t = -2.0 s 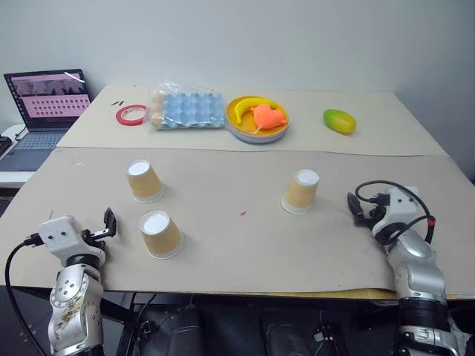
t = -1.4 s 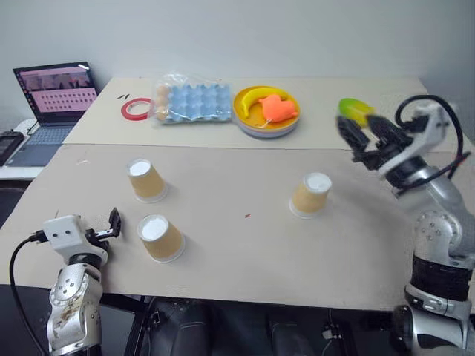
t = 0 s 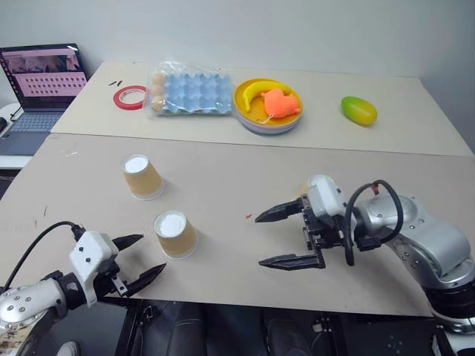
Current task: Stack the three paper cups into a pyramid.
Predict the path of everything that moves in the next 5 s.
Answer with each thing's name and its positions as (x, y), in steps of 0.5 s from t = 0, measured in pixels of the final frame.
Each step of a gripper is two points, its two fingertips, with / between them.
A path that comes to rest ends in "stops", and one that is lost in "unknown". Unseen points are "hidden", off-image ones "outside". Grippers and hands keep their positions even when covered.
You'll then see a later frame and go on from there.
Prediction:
brown paper cup: (177, 234) (177, 234) (180, 231) (193, 221) (215, 214) (236, 208) (254, 202) stops
brown paper cup: (145, 177) (145, 177) (145, 177) (150, 174) (150, 174) (150, 174) (150, 174) (152, 173) stops
left gripper: (144, 236)/(167, 263) (161, 214)/(184, 248) (168, 214)/(191, 239) (179, 207)/(200, 223) (202, 195)/(220, 217) (226, 183)/(239, 211) (237, 166)/(248, 200) (174, 181)/(200, 199) (122, 193)/(157, 199) (128, 178)/(163, 185) (133, 163)/(168, 171)
right gripper: (258, 263)/(255, 221) (258, 260)/(257, 219) (259, 260)/(258, 218) (258, 257)/(260, 216) (259, 255)/(263, 214) (260, 253)/(266, 213) (260, 251)/(266, 212) (259, 247)/(264, 208) stops

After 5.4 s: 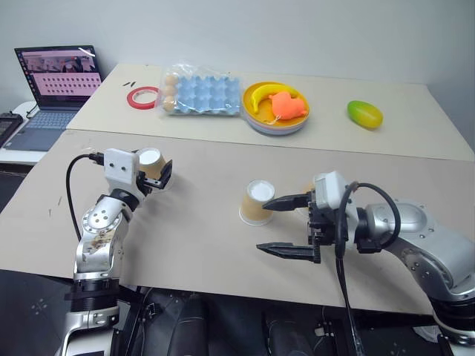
brown paper cup: (154, 170) (157, 171) (212, 194) (226, 201) (228, 202) (226, 203) (225, 203) (224, 203) (223, 203) stops
brown paper cup: (315, 195) (315, 195) (315, 195) (320, 196) (320, 196) (317, 195) (314, 192) (311, 186) (309, 180) (304, 156) (265, 151)
left gripper: (138, 151)/(172, 159) (141, 152)/(169, 158) (207, 169)/(226, 191) (226, 177)/(241, 202) (225, 175)/(238, 205) (211, 168)/(225, 201) (203, 171)/(218, 203) (201, 175)/(215, 208) (198, 179)/(212, 213) (199, 182)/(214, 216) (203, 185)/(217, 219)
right gripper: (256, 245)/(262, 207) (256, 245)/(262, 207) (257, 242)/(263, 205) (261, 237)/(271, 200) (271, 239)/(281, 205) (302, 236)/(317, 211) (317, 219)/(336, 199) (310, 199)/(329, 182) (303, 180)/(322, 164) (300, 153)/(319, 137) (265, 152)/(277, 123)

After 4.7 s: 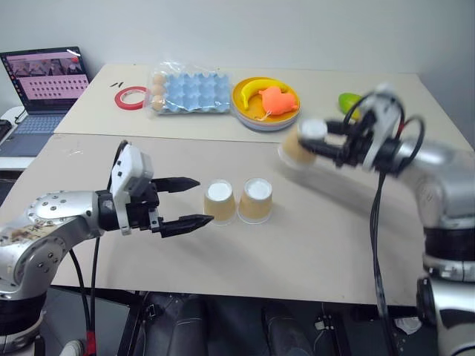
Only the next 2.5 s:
brown paper cup: (301, 144) (240, 156) (240, 171) stops
left gripper: (200, 183)/(215, 217) (205, 186)/(218, 220) (203, 186)/(217, 220) (166, 186)/(187, 210) (121, 187)/(150, 196) (73, 184)/(109, 177)
right gripper: (298, 142)/(318, 125) (242, 159)/(249, 122) (238, 175)/(244, 142) (265, 175)/(279, 151) (299, 175)/(323, 161) (333, 168)/(359, 166)

